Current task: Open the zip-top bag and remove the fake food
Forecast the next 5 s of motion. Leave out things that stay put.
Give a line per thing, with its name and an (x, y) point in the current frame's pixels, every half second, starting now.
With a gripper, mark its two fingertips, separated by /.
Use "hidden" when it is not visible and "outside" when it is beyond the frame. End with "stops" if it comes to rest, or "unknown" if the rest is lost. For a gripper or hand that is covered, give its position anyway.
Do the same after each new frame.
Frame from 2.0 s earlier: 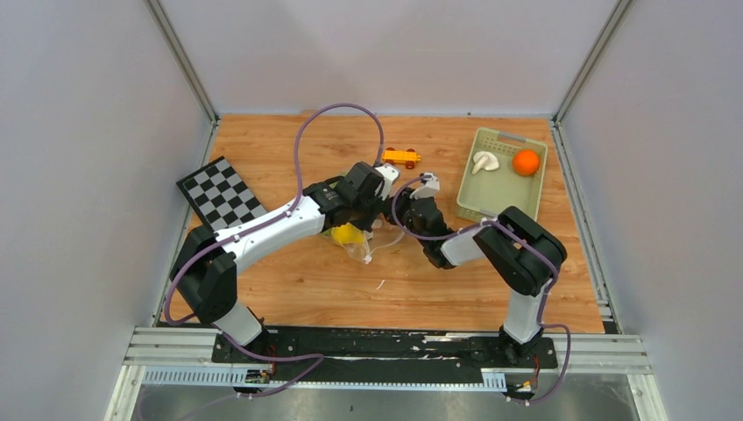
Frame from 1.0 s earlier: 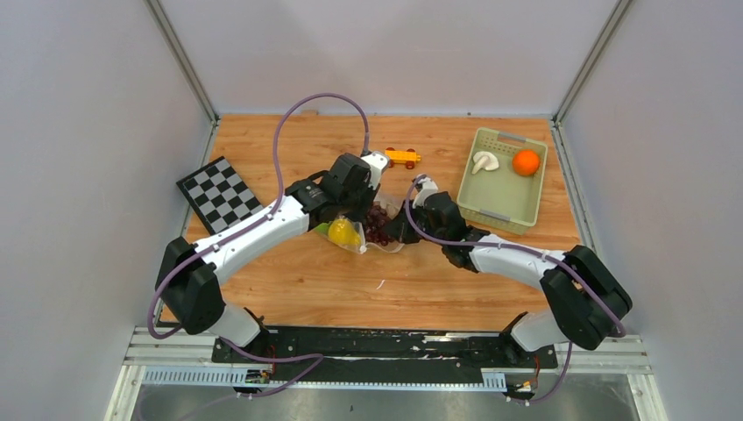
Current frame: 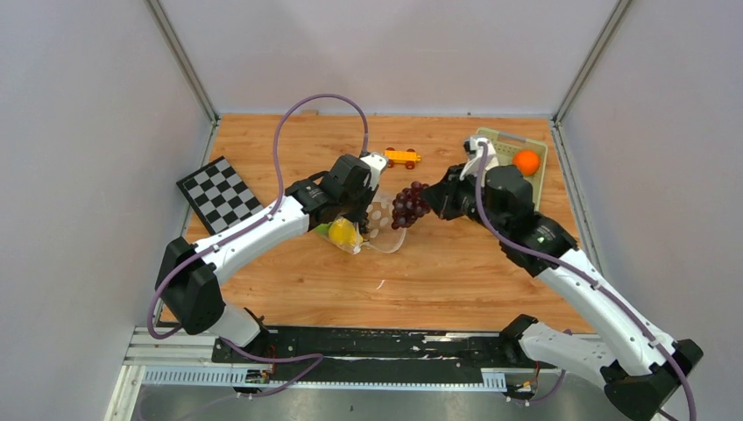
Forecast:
red grape bunch: (410, 206) (492, 168) (494, 171) (495, 174) (495, 176) hidden (496, 176) stops
black grape bunch: (362, 220) (362, 220) (362, 220) (362, 220) (362, 220) (362, 220) (362, 220) (362, 220) (362, 220) (367, 219) (381, 217)
robot's right gripper: (421, 192)/(422, 192) (497, 157)/(498, 157) (524, 151)/(525, 151) (501, 140)/(514, 145) (486, 141)/(504, 146) (426, 191)/(442, 190) (378, 224)/(390, 219) (368, 230)/(379, 227) (364, 227)/(370, 225) (369, 222)/(370, 222) (383, 220)/(383, 220)

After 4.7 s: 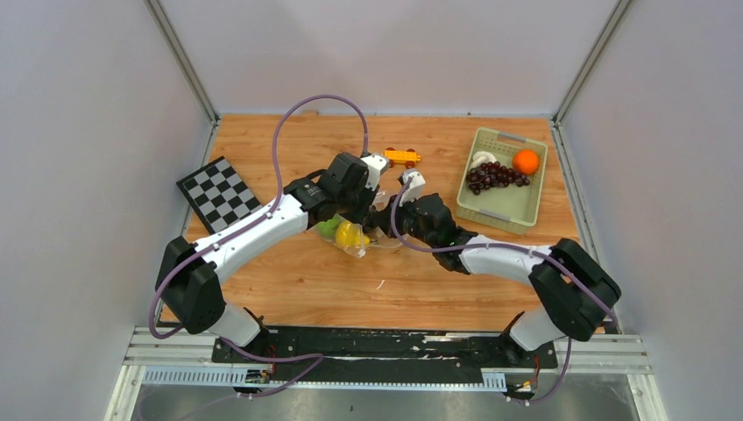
black grape bunch: (371, 217) (387, 217) (425, 195) (486, 155) (516, 137) (511, 137) hidden (503, 162) stops
robot's right gripper: (373, 217)/(373, 217) (391, 220)/(392, 219) (425, 184)/(425, 183) (507, 143)/(508, 144) (533, 124)/(533, 124) (503, 134)/(509, 135) (487, 139)/(500, 140) (434, 177)/(447, 175) (389, 222)/(401, 211) (366, 242)/(376, 226) (351, 241)/(361, 224)

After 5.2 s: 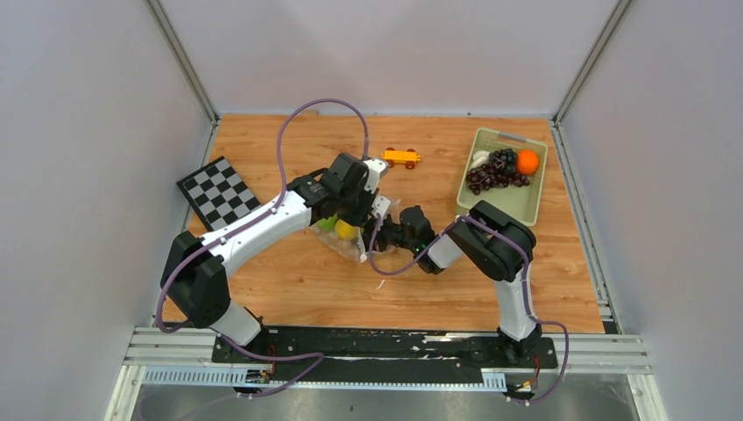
yellow pear: (347, 227) (353, 221) (370, 229) (406, 208) (471, 161) hidden hidden (492, 143) stops
robot's right gripper: (352, 240)/(360, 226) (359, 231)/(365, 223) (377, 240)/(384, 233) (411, 226)/(419, 218) (472, 174)/(483, 174) (478, 150)/(494, 154) (474, 148)/(498, 154) (424, 190)/(445, 190) (378, 218)/(389, 217) (355, 224)/(363, 224) (349, 220)/(357, 219)

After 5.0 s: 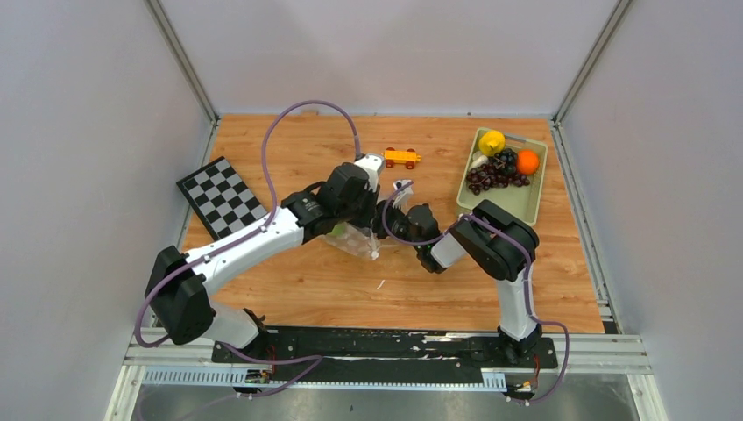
green apple: (337, 224) (347, 244) (340, 248) (339, 248) (342, 250) (344, 247) (350, 244) (360, 240) (368, 238) (377, 236) (399, 229)
robot's left gripper: (377, 214)/(377, 214) (390, 215)/(393, 216) (338, 215)/(352, 216) (306, 241)/(315, 240) (314, 252)/(320, 251) (327, 242)/(327, 242) (327, 241)/(327, 241) (326, 240)/(326, 240) (326, 239)/(326, 239) (325, 238)/(325, 238) (321, 233)/(321, 233)
robot's right gripper: (349, 220)/(356, 219) (353, 224)/(360, 224) (351, 231)/(359, 230) (349, 232)/(357, 231) (342, 234)/(350, 232) (338, 241)/(347, 236) (341, 243)/(350, 238) (353, 238)/(363, 232) (363, 240)/(376, 232) (366, 235)/(379, 227) (389, 232)/(402, 223)

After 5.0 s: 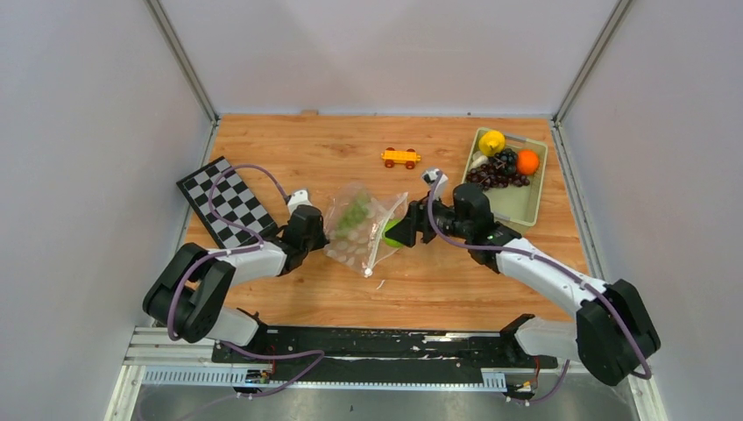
green apple: (395, 233) (458, 177) hidden hidden (498, 201) (496, 202) (501, 205) (505, 209) hidden hidden hidden
robot's left gripper: (322, 233)/(322, 233) (318, 232)/(319, 231) (306, 235)/(321, 232) (305, 233)/(321, 229) (303, 235)/(321, 231) (303, 231)/(329, 225) (299, 225)/(328, 220) (303, 208)/(332, 202) (317, 193)/(343, 187) (329, 203)/(332, 202) (347, 215)/(347, 215)
robot's right gripper: (386, 233)/(399, 225) (449, 177)/(473, 174) (509, 175)/(532, 183) (510, 180)/(536, 187) (500, 162)/(529, 170) (434, 207)/(454, 207) (403, 229)/(411, 228) (382, 215)/(388, 214) (373, 217)/(378, 217) (370, 215)/(376, 216) (363, 221)/(370, 221)

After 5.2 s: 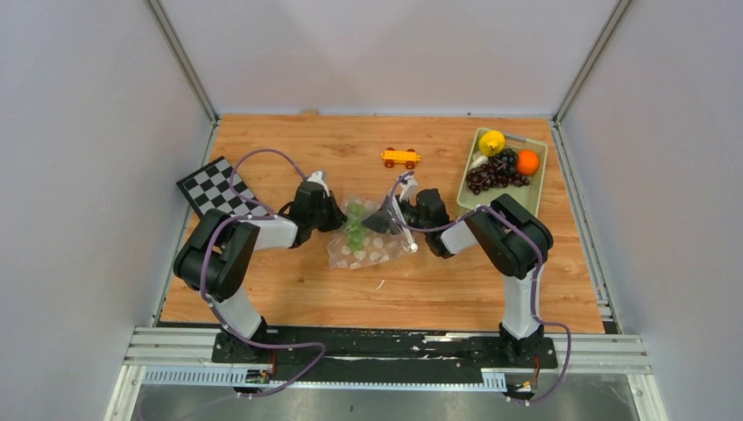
clear polka-dot zip-top bag: (368, 234) (373, 239) (370, 241) (364, 237) (353, 231) (345, 229) stops
green grape bunch: (355, 226) (359, 233) (360, 236) (373, 235) (382, 227) (397, 214) (425, 192) (482, 181) hidden (517, 192) (520, 190)
robot's left gripper: (348, 220)/(348, 220) (351, 226)/(351, 226) (345, 228)/(345, 228) (325, 224)/(325, 224) (314, 210)/(314, 210) (306, 210)/(306, 210) (304, 206)/(305, 205) (265, 188)/(296, 183) (197, 213)/(236, 203) (203, 227)/(241, 217) (199, 228)/(238, 218)
robot's right gripper: (362, 222)/(369, 221) (357, 228)/(366, 226) (358, 232)/(362, 231) (372, 228)/(375, 227) (380, 221)/(382, 220) (395, 211)/(398, 210) (427, 190)/(431, 190) (492, 178)/(497, 180) (525, 175)/(529, 178) (517, 170)/(537, 190) (548, 147)/(581, 175)

